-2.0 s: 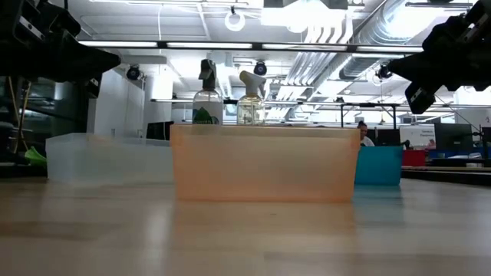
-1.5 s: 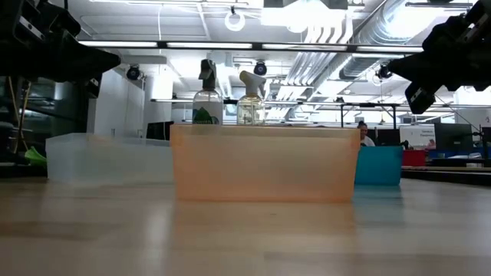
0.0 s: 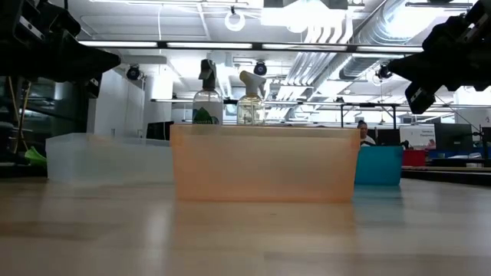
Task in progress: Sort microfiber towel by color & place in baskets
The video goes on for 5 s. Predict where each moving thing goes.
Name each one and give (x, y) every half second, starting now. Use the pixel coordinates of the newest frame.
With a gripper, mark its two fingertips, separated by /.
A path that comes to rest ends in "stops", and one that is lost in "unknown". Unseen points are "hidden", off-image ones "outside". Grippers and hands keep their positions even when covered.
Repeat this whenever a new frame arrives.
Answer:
yellow microfiber towel: hidden hidden hidden hidden hidden hidden (337, 34) (333, 78) (351, 97) (369, 116) (355, 129)
robot's right gripper: (389, 68)/(389, 68) (388, 31)/(388, 31) outside outside outside outside outside (323, 56)/(323, 56) (362, 103)/(362, 103) (371, 93)/(371, 93) (330, 107)/(330, 107)

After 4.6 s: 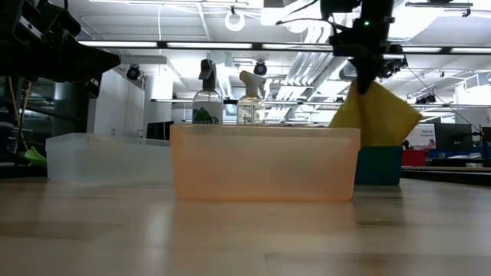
yellow microfiber towel: (372, 120) (350, 131) (341, 139) (340, 146) (339, 152) stops
pink microfiber towel: hidden hidden hidden hidden hidden hidden hidden hidden hidden (244, 40) (277, 92)
robot's right gripper: (363, 94)/(363, 94) (330, 110)/(331, 110) (331, 109)/(345, 112) (371, 59)/(380, 71) outside outside outside outside outside outside outside

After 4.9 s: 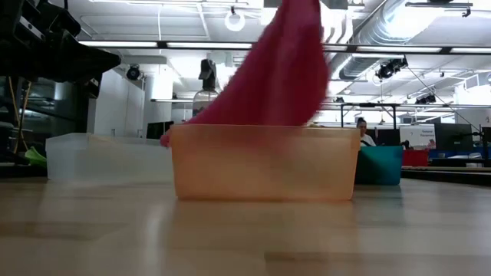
pink microfiber towel: (272, 90) (296, 97) (285, 110) (266, 125) (251, 139) (258, 154) (265, 169) stops
robot's left gripper: (120, 62)/(120, 62) (120, 62)/(120, 62) (120, 62)/(120, 62) (120, 62)/(120, 62) (120, 62)/(120, 62) (124, 63)/(124, 63) (122, 1)/(122, 1) outside outside outside outside
robot's right gripper: outside outside (246, 45)/(246, 45) (243, 84)/(243, 84) (257, 65)/(265, 79) outside/(310, 24) outside/(435, 25) (407, 18)/(419, 40) (393, 20)/(404, 40) (394, 20)/(403, 40) outside/(412, 10)

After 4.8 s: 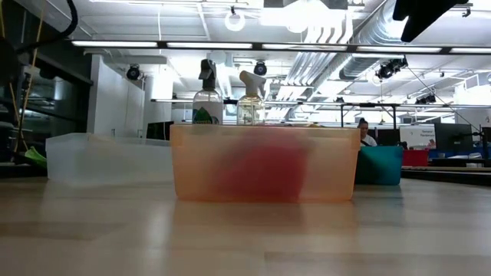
pink microfiber towel: (265, 169) (267, 172) (270, 175) (272, 179) stops
yellow microfiber towel: hidden hidden hidden (347, 63) (346, 87) (346, 111) (346, 126) (347, 126) (348, 127) (347, 136) (347, 149)
robot's left gripper: outside outside outside outside (341, 49)/(341, 49) (332, 99)/(332, 99) (330, 99)/(337, 94) (294, 65)/(305, 51) (226, 14)/(226, 12) outside outside
robot's right gripper: (399, 21)/(408, 40) outside outside outside outside outside outside outside (378, 97)/(378, 98) (337, 130)/(338, 130) (337, 156)/(337, 156)

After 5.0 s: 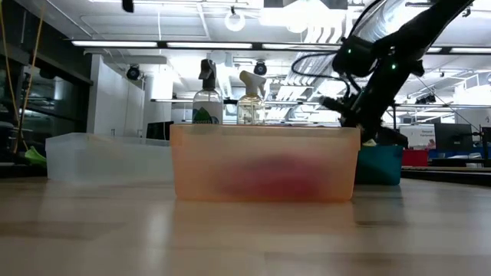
yellow microfiber towel: (115, 158) (115, 158) (115, 159) (115, 159) (115, 160) (113, 154) (138, 86) (193, 20) (249, 20) (275, 18) (318, 70)
robot's left gripper: outside (159, 40)/(160, 39) (115, 90)/(124, 87) (87, 127)/(99, 132) (81, 143)/(93, 147) (93, 140)/(93, 140) (139, 16)/(139, 16) outside outside outside outside
robot's right gripper: (337, 156)/(337, 156) (312, 77)/(312, 77) (307, 61)/(315, 70) (309, 65)/(321, 76) (310, 66)/(322, 76) (310, 66)/(322, 77) (289, 13)/(293, 32) outside outside outside (318, 63)/(318, 63)

